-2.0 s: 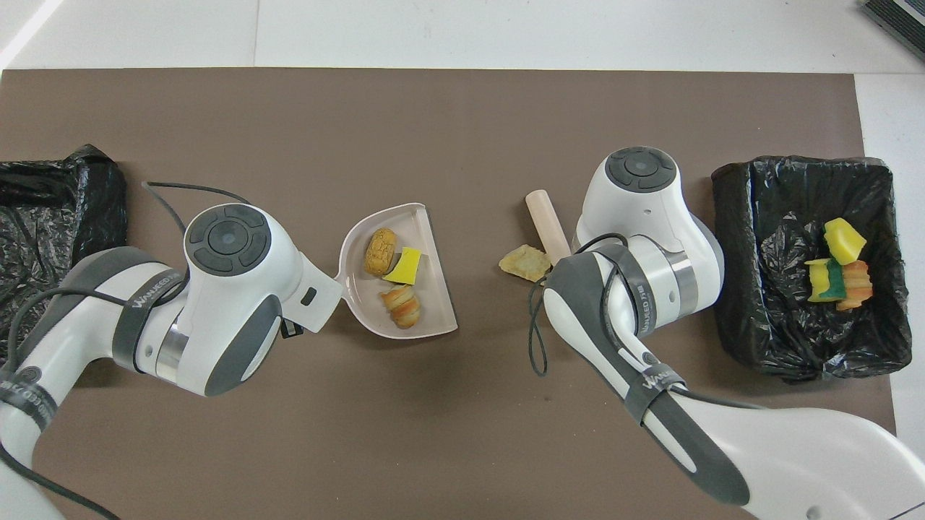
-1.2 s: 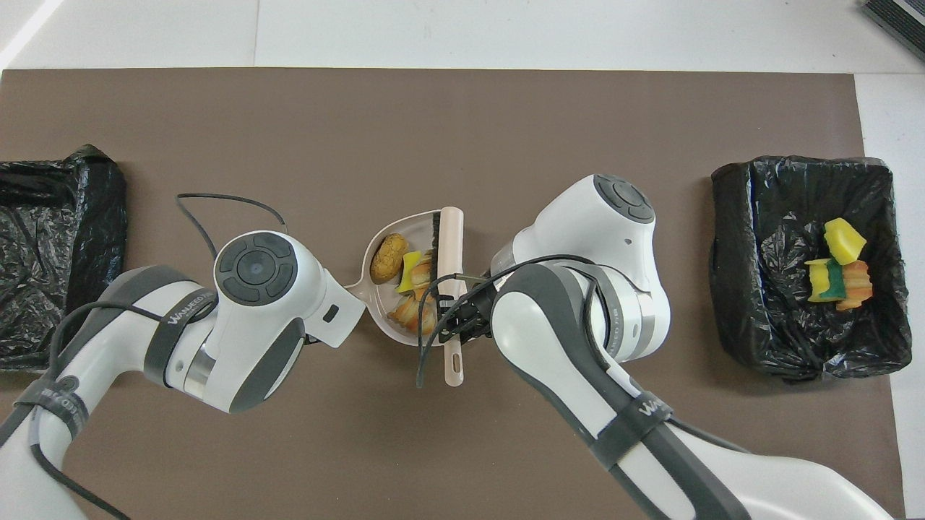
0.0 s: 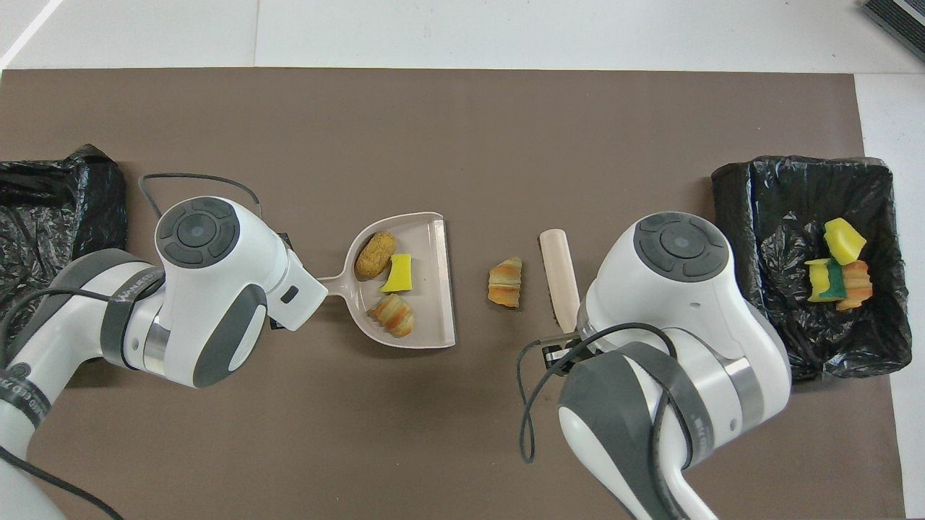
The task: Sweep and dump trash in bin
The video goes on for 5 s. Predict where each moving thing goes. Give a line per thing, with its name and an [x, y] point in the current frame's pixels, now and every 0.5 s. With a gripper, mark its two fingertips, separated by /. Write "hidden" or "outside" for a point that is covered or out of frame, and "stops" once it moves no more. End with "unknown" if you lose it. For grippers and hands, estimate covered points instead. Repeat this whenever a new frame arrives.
beige dustpan: [384, 282] [386, 286] [398, 282] [411, 277] [398, 267] [333, 245] [220, 230] [172, 235] [16, 267] hidden hidden
beige hand brush: [571, 321] [501, 339] [454, 344] [446, 352] [473, 389] [506, 426] [473, 425] [464, 422] stops
brown oval nugget: [374, 254] [373, 260] [391, 256] [406, 249] [392, 238] [327, 216] [221, 199] [176, 203] [15, 228] hidden hidden
yellow sponge piece: [397, 273] [397, 277] [411, 277] [420, 273] [407, 261] [345, 240] [237, 225] [191, 229] [20, 259] hidden hidden
small striped croissant: [392, 315] [395, 318] [409, 317] [416, 313] [402, 304] [337, 286] [228, 276] [181, 280] hidden hidden hidden
pale pastry chunk: [504, 283] [467, 297] [456, 306] [452, 309] [436, 296] [369, 275] [258, 265] [211, 270] [31, 306] hidden hidden
robot's left gripper: [292, 300]/[290, 282] [299, 304]/[297, 286] [320, 296]/[318, 278] [330, 293]/[329, 275] [321, 284]/[319, 266] [246, 258]/[245, 239] [126, 247]/[127, 227] outside outside outside outside
robot's right gripper: [602, 350]/[587, 353] [520, 377]/[506, 379] [462, 392]/[447, 392] [446, 407]/[429, 406] [501, 447]/[483, 447] [538, 481]/[521, 481] [491, 465]/[475, 466] [476, 463]/[461, 464] [482, 460]/[456, 461] [510, 398]/[453, 399] [609, 293]/[548, 292]

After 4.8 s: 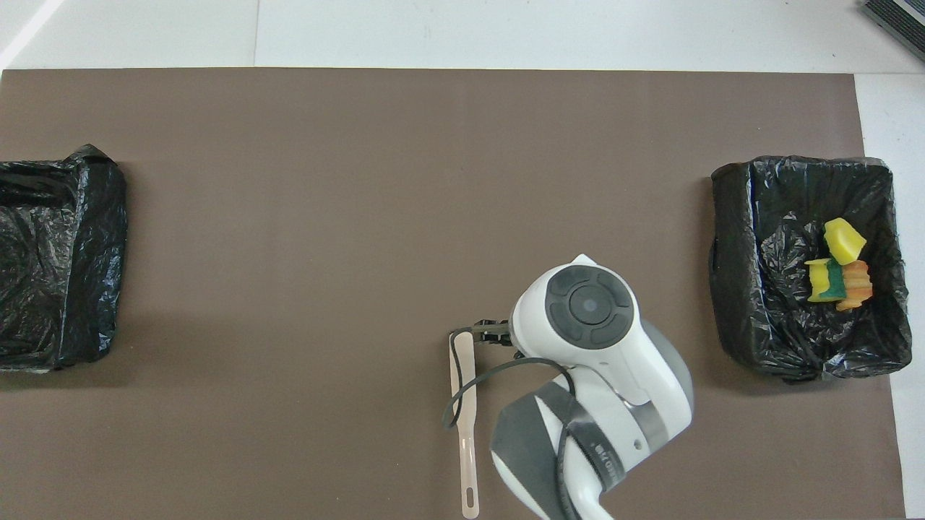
beige dustpan: hidden hidden hidden hidden [101, 215] [201, 213] [386, 210] [462, 212] [467, 203] stops
robot's left gripper: outside outside outside outside outside [170, 266]/[155, 250] [358, 294]/[339, 288] [473, 292]/[455, 291] [474, 265]/[434, 267] [374, 237]/[309, 237] [171, 230]/[99, 218]
robot's right gripper: [554, 337]/[496, 336] [655, 269]/[588, 267] [773, 255]/[690, 257] outside/[843, 265] outside/[857, 286] outside/[847, 287] stops

